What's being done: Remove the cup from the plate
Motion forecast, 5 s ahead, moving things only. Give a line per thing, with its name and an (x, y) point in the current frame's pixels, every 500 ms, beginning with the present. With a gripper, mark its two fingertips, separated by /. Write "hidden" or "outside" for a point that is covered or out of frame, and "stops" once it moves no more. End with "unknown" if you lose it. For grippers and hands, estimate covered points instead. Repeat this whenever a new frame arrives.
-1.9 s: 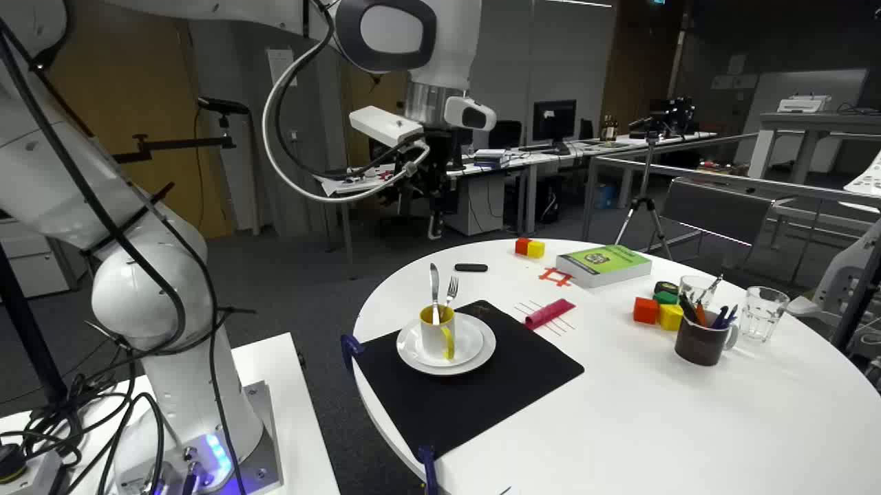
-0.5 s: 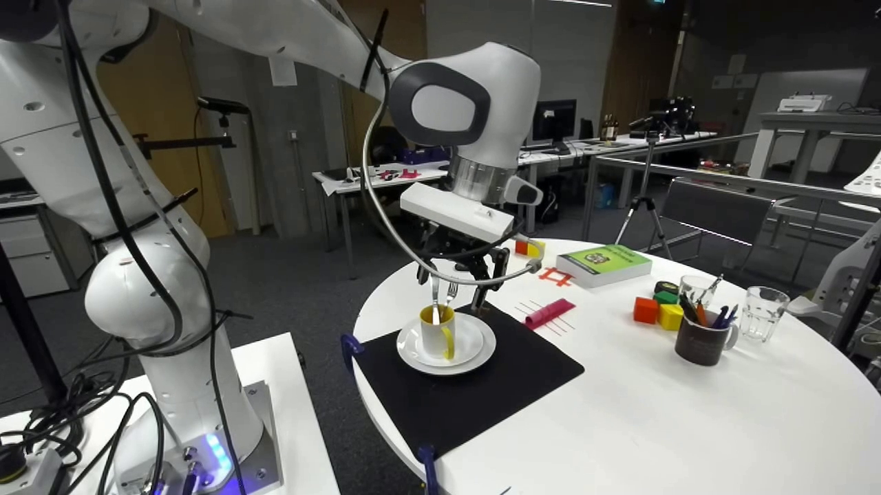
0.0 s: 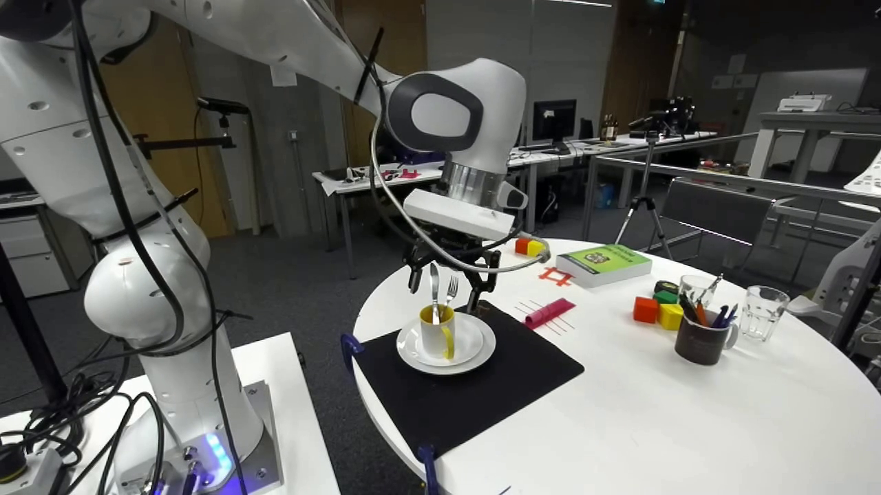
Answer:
gripper: (468, 312)/(418, 294) (477, 323)/(426, 318) (482, 322)/(431, 318) (502, 315)/(455, 318) (494, 305)/(451, 313) (481, 295)/(441, 308) (479, 296)/(439, 309) (470, 292)/(435, 309) (466, 300)/(431, 316) (466, 307)/(430, 323) (468, 314)/(433, 329)

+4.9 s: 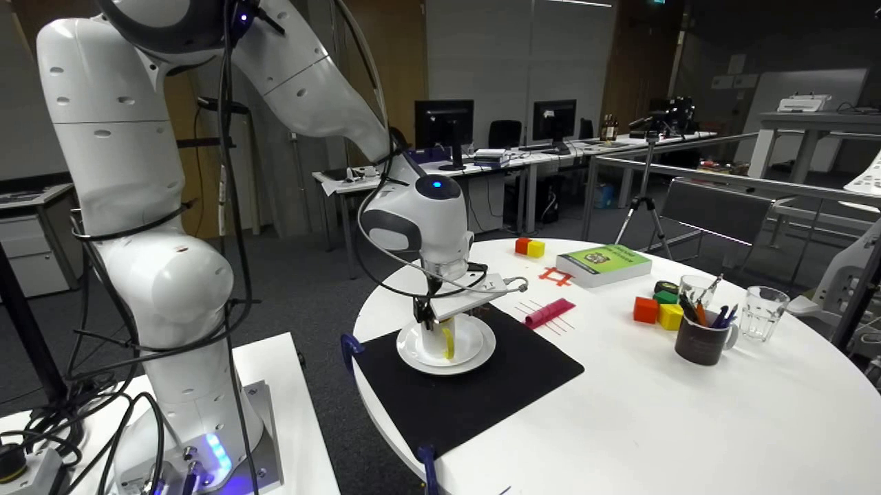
gripper: (468, 314)/(432, 329) (468, 322)/(434, 336) (465, 336)/(438, 347) (470, 333)/(438, 347) (468, 327)/(438, 342) (471, 325)/(438, 337) (467, 330)/(437, 338) (458, 338)/(448, 340) (457, 338)/(450, 340) (459, 332)/(452, 334) (459, 326)/(451, 328)

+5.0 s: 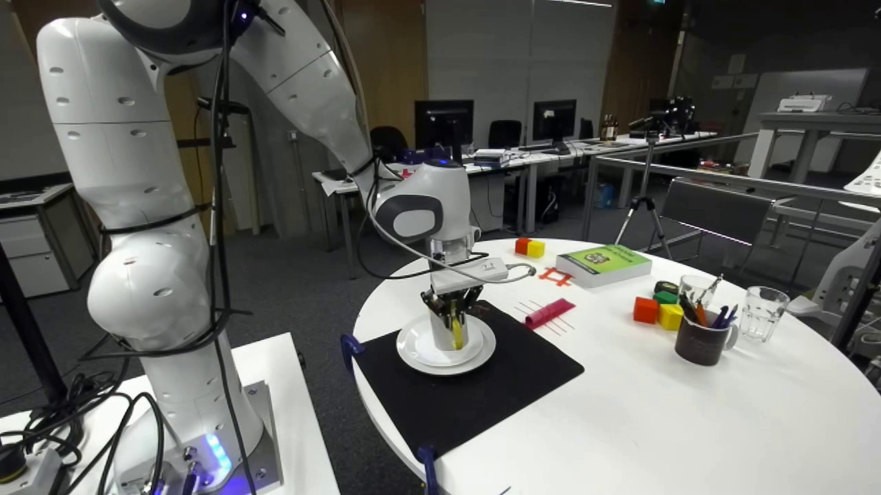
white and yellow cup: (449, 323) (463, 329) (478, 334) (494, 335) (504, 336) (504, 336) (505, 341) (536, 351) (567, 356) (592, 359) (616, 361)
gripper: (459, 326)/(451, 328) (469, 327)/(461, 329) (484, 336)/(475, 338) (502, 338)/(492, 339) (505, 336)/(496, 337) (505, 336)/(496, 337) (503, 345)/(493, 345) (532, 352)/(522, 351) (583, 372)/(572, 370) (616, 376)/(605, 372) (619, 371)/(609, 367)

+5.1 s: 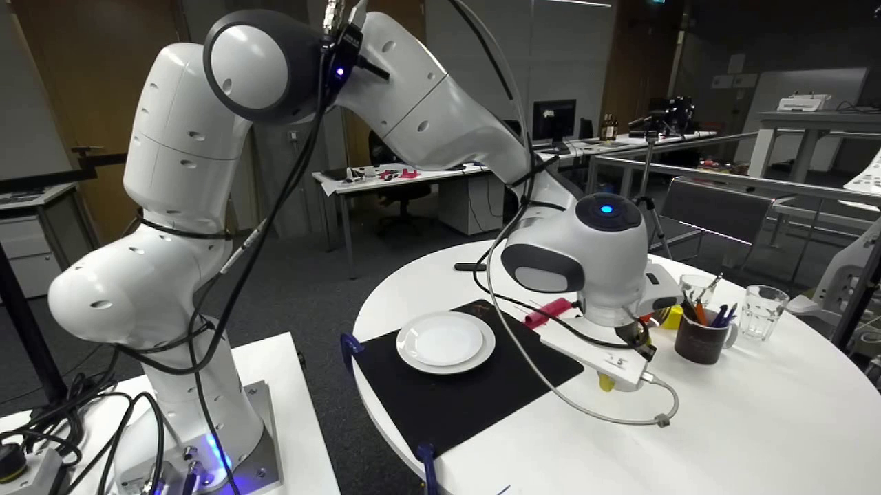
white and yellow cup: (619, 362) (618, 365) (616, 369) (615, 372) stops
silver fork: (637, 342) (635, 346) (633, 350) (632, 354) stops
gripper: (617, 371)/(607, 366) (607, 371)/(598, 367) (612, 375)/(602, 371) (612, 381)/(603, 377) (611, 384)/(602, 379) (608, 387)/(599, 383) (608, 384)/(599, 380) (609, 380)/(600, 376) (608, 380)/(599, 376) (607, 383)/(598, 379) (619, 383)/(596, 373)

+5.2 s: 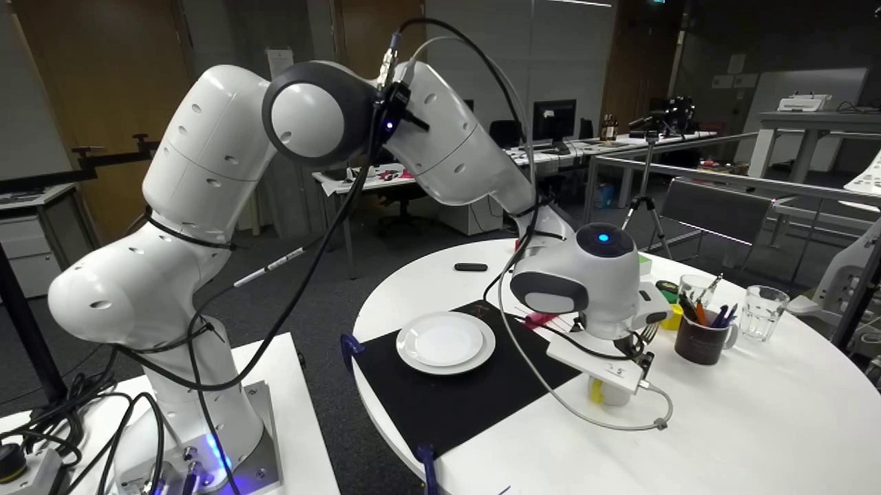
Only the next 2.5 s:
gripper: (628, 382)/(594, 367) (649, 376)/(600, 356) (666, 352)/(613, 335) (652, 315)/(597, 304) (608, 291)/(556, 288) (562, 282)/(513, 283)

